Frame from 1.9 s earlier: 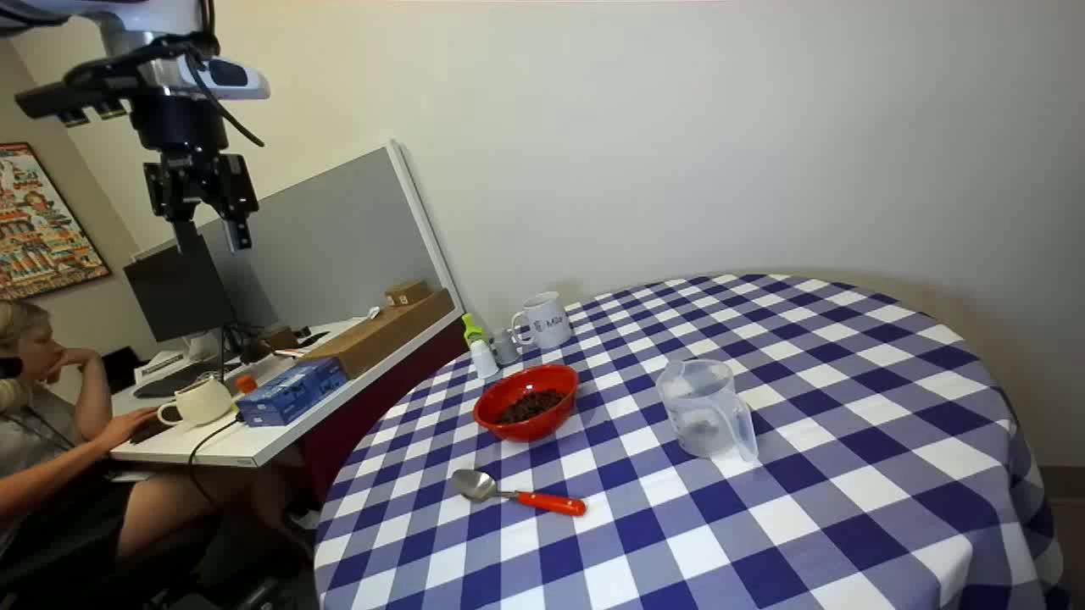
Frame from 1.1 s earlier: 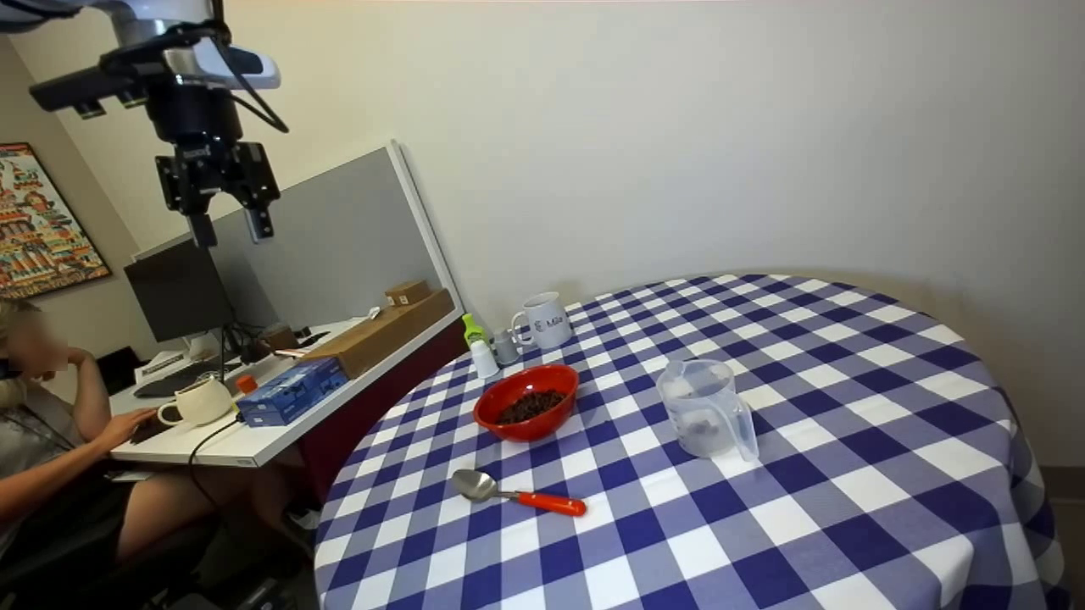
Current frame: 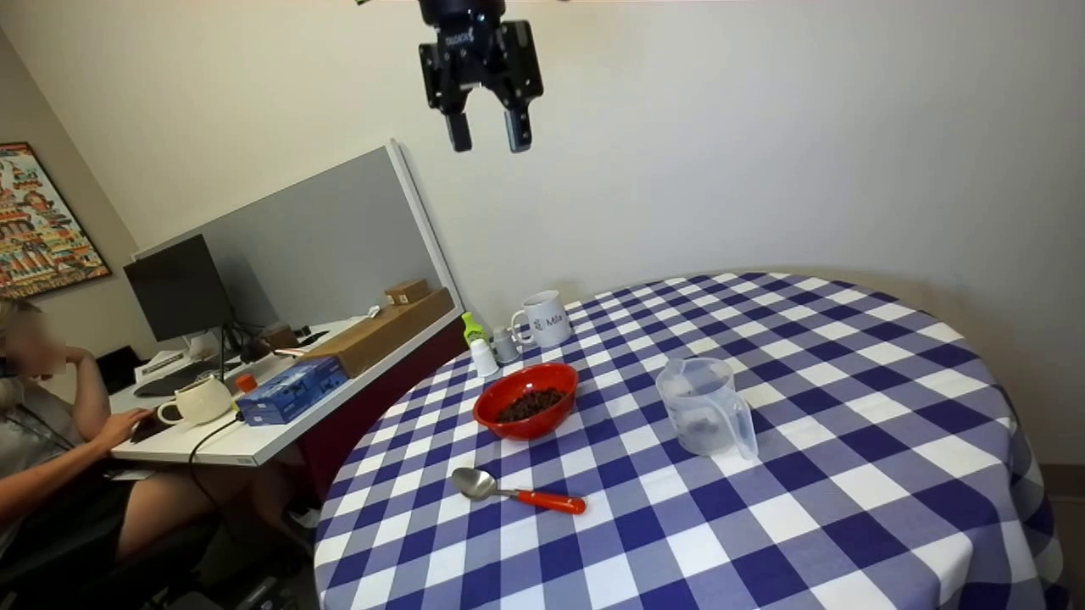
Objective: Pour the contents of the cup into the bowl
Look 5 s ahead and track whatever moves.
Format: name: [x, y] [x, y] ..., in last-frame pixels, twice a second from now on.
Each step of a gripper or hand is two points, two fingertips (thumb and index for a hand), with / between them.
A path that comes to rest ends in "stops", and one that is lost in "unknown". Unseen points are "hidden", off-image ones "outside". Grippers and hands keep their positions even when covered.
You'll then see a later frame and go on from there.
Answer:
gripper: [521, 155]/[468, 156] [575, 135]/[537, 137] [576, 137]/[539, 139] [593, 134]/[579, 127] [631, 193]/[643, 168] [656, 240]/[700, 202] [664, 289]/[730, 248] [682, 340]/[753, 300] [685, 375]/[756, 337] [684, 401]/[749, 362] [683, 417]/[736, 383]

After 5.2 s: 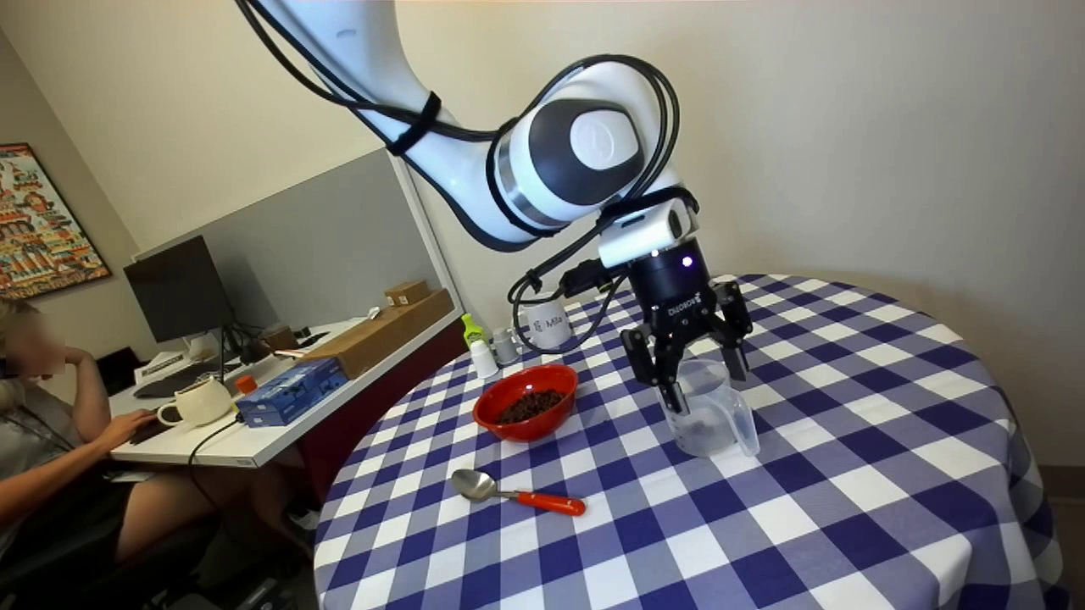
clear plastic measuring cup: [705, 408] [704, 403] [703, 403] [699, 399] [687, 385] [609, 350] [537, 316] [516, 287] [534, 259] [533, 253] [530, 245]
hand on the left: [70, 361]/[58, 361] [70, 361]/[58, 361] [70, 361]/[58, 361] [70, 361]/[58, 361] [70, 361]/[58, 361] [70, 361]/[58, 361] [70, 361]/[58, 361] [70, 361]/[58, 361] [66, 360]/[55, 360] [41, 357]/[35, 351] [23, 354]/[19, 343]
gripper: [686, 415]/[739, 382] [702, 414]/[744, 388] [698, 415]/[750, 382] [717, 410]/[736, 398] [704, 392]/[721, 380] [650, 329]/[659, 319] [549, 293]/[554, 288] [525, 249]/[527, 248] [529, 221]/[528, 224] [518, 223]/[517, 228] [500, 221]/[501, 227]

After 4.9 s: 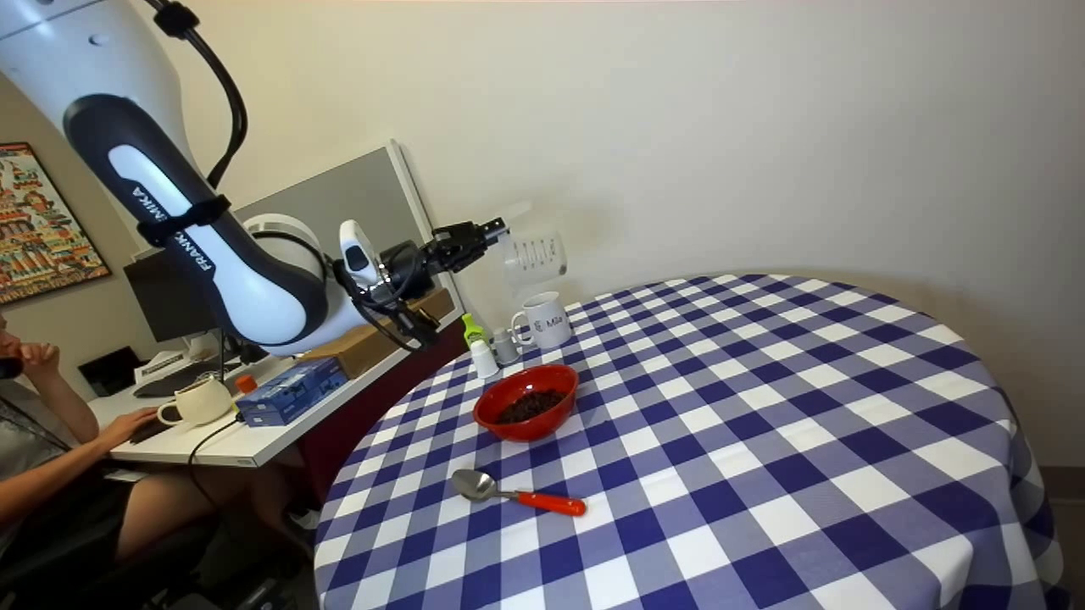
clear plastic measuring cup: [532, 249] [525, 233] [512, 220] [504, 212] [496, 204] [490, 197] [511, 202] [534, 204] [569, 191] [630, 180] [653, 256]
gripper: [504, 223]/[504, 229] [491, 209]/[493, 216] [475, 201]/[477, 209] [464, 195]/[468, 204] [454, 192]/[460, 200] [447, 188]/[455, 197] [457, 192]/[464, 201] [501, 178]/[504, 186] [544, 159]/[542, 165] [634, 129]/[628, 132] [692, 211]/[687, 209]

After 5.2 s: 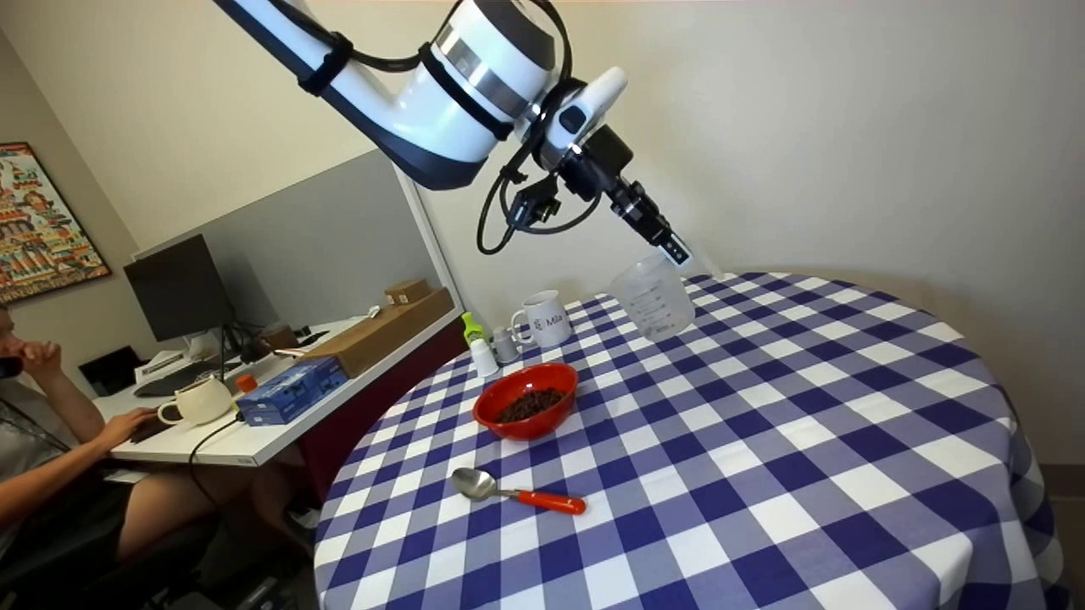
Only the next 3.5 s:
clear plastic measuring cup: [656, 295] [641, 362] [662, 384] [679, 399] stops
hand on the left: [24, 352]/[17, 342] [24, 352]/[17, 342] [24, 352]/[17, 342] [24, 353]/[17, 343] [22, 355]/[17, 346] [110, 379]/[121, 369] [167, 396]/[188, 385] [171, 398]/[193, 388]
gripper: [688, 262]/[685, 257] [671, 356]/[677, 347] [702, 380]/[712, 370] [712, 396]/[722, 385] [711, 401]/[730, 379] [672, 288]/[690, 256] [553, 223]/[557, 205] [446, 255]/[440, 239]

